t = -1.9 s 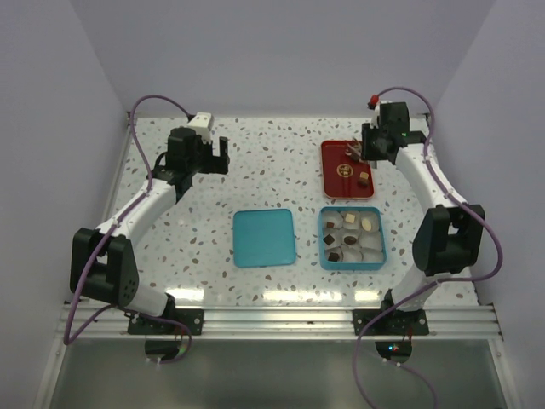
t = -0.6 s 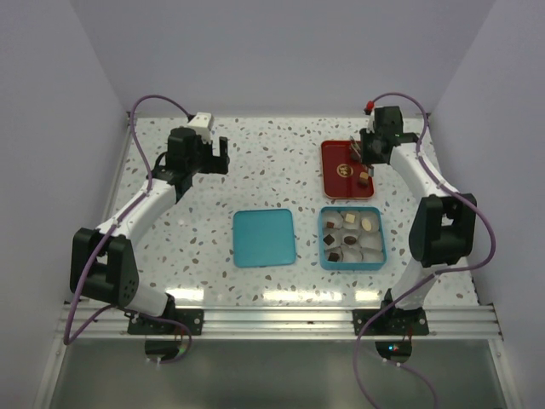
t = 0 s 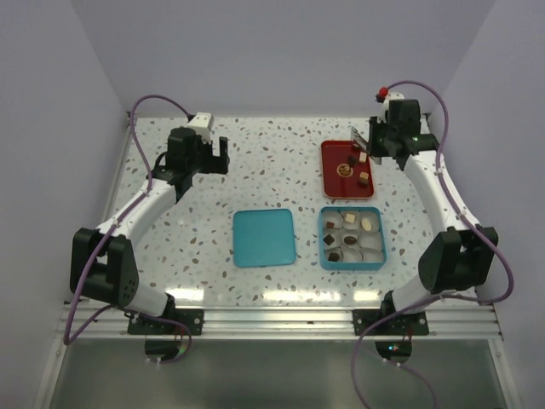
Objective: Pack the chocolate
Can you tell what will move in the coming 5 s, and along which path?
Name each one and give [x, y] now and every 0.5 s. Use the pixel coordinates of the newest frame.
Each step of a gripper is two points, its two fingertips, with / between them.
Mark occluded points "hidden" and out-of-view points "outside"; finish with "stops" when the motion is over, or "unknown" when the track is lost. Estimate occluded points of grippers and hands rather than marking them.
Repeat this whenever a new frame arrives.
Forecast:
metal tongs: [365, 145] [375, 179] [380, 210] [380, 227] [382, 231] [383, 233] [383, 233] [386, 227] [382, 209] [364, 181] [365, 169]
white oval chocolate: [355, 135] [359, 166] [361, 196] [360, 215] [363, 222] [365, 230] [365, 238] stops
robot's right gripper: [369, 148]/[374, 147] [377, 177]/[382, 177] [389, 209]/[395, 209] [385, 228]/[390, 229] [385, 230]/[390, 231] [388, 232]/[393, 233] [386, 232]/[396, 233] [387, 231]/[395, 232] [388, 208]/[396, 209] [365, 176]/[372, 176] [359, 160]/[366, 160]

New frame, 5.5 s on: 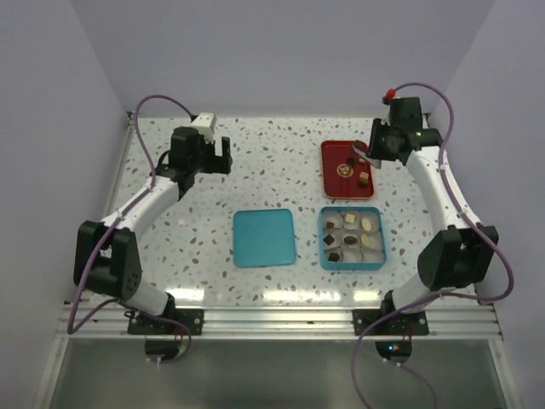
metal tongs: [367, 157] [367, 161] [365, 165] [357, 164] [348, 172] [346, 175] [346, 175] [346, 175] [344, 175] [344, 175] [346, 166]
robot's right gripper: [368, 154]/[375, 155] [369, 161]/[376, 162] [367, 162]/[374, 163] [367, 164]/[370, 164] [370, 156]/[375, 156] [334, 171]/[355, 172] [329, 179]/[356, 180] [329, 183]/[356, 184] [336, 182]/[354, 182] [338, 184]/[352, 184] [342, 169]/[356, 169]

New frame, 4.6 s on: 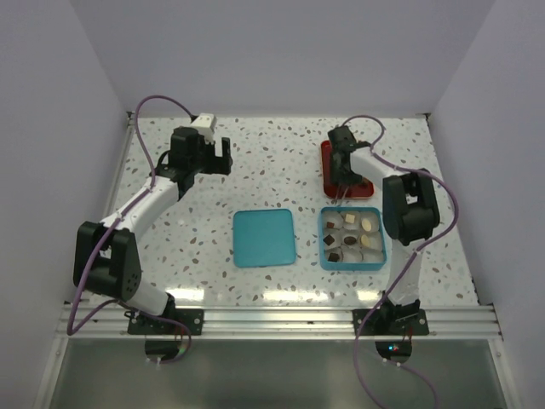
metal tongs: [344, 175] [347, 162] [362, 159] [361, 164] [357, 171] [358, 174] [358, 178] [359, 178] [360, 174] [367, 170] [377, 188]
dark oval chocolate: hidden hidden [355, 160] hidden hidden hidden hidden [355, 160] [354, 160] [358, 154] [365, 173]
robot's right gripper: [339, 184]/[353, 183] [343, 168]/[357, 167] [355, 161]/[370, 162] [350, 166]/[362, 168] [350, 175]/[362, 177] [351, 179]/[363, 180] [351, 181]/[363, 183] [354, 181]/[363, 182] [355, 179]/[362, 180] [361, 174]/[368, 176] [370, 194]/[377, 195]

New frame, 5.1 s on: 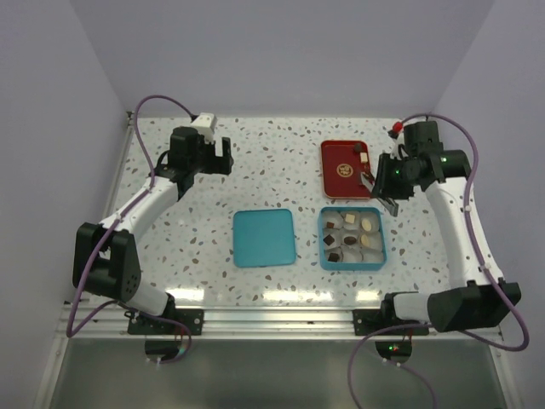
metal tongs: [380, 193] [373, 215] [369, 232] [366, 247] [366, 256] [367, 258] [368, 258] [368, 258] [368, 258] [370, 248] [370, 223]
dark oval chocolate: [367, 178] [360, 198] [354, 214] [349, 229] [348, 240] [348, 243] [348, 244] [348, 246] [348, 255] stops
robot's right gripper: [373, 195]/[381, 196] [371, 216]/[379, 218] [360, 243]/[368, 244] [361, 253]/[369, 254] [361, 263]/[369, 265] [363, 263]/[370, 265] [363, 264]/[371, 265] [362, 264]/[372, 265] [361, 264]/[372, 266] [362, 259]/[371, 260] [368, 225]/[376, 226]

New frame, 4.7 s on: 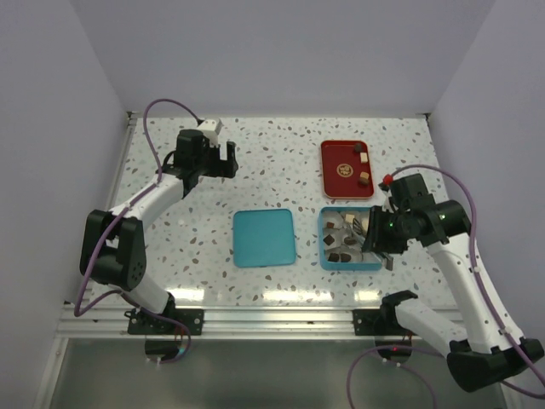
metal tongs: [370, 243] [369, 212] [369, 185] [370, 175] [372, 178] [372, 182] [372, 185] [372, 191] [374, 195] [382, 198] [379, 226]
brown chocolate piece: [363, 182] hidden hidden [363, 182] [363, 182] hidden hidden hidden hidden [372, 180] [364, 206]
robot's right gripper: [364, 249]/[373, 250] [367, 217]/[375, 218] [360, 188]/[367, 189] [365, 178]/[372, 178] [367, 184]/[377, 185] [364, 191]/[374, 192] [365, 189]/[376, 190] [365, 198]/[375, 199] [366, 204]/[373, 204] [377, 203]/[384, 203] [375, 228]/[382, 229]

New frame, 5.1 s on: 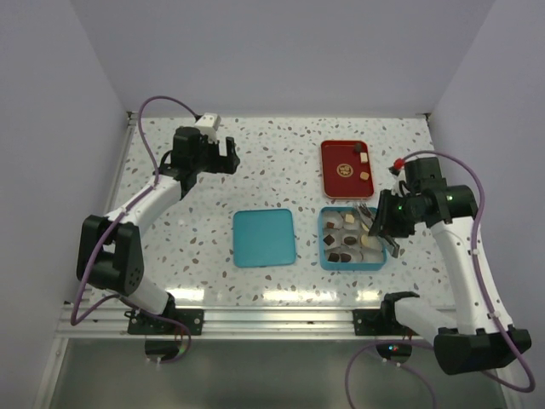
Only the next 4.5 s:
metal tongs: [378, 230] [378, 241] stops
white oval chocolate: [365, 241] [365, 241] [365, 241] [365, 241] [365, 241] [365, 241] [365, 241] [363, 242] [364, 253] [359, 251]
dark oval chocolate: [345, 257] [345, 257] [345, 257] [345, 257] [345, 257] [345, 257] [345, 257] [341, 258] [332, 263] [330, 261]
brown chocolate piece: [363, 210] [363, 221] [367, 228] [369, 224] [369, 223] [367, 223] [363, 224] [361, 223] stops
blue tin box with paper cups: [352, 238] [352, 238] [352, 238] [352, 238] [352, 238] [352, 238] [351, 238] [349, 239] [346, 247] [343, 245]
robot's left gripper: [213, 157]/[239, 160] [214, 157]/[239, 160] [232, 161]/[257, 167] [284, 187]/[307, 200] [298, 216]/[322, 225] [304, 223]/[330, 228] [307, 230]/[325, 233] [319, 232]/[322, 233] [319, 232]/[320, 232] [312, 228]/[313, 229]
robot's right gripper: [371, 233]/[378, 234] [371, 244]/[378, 246] [373, 253]/[380, 254] stops

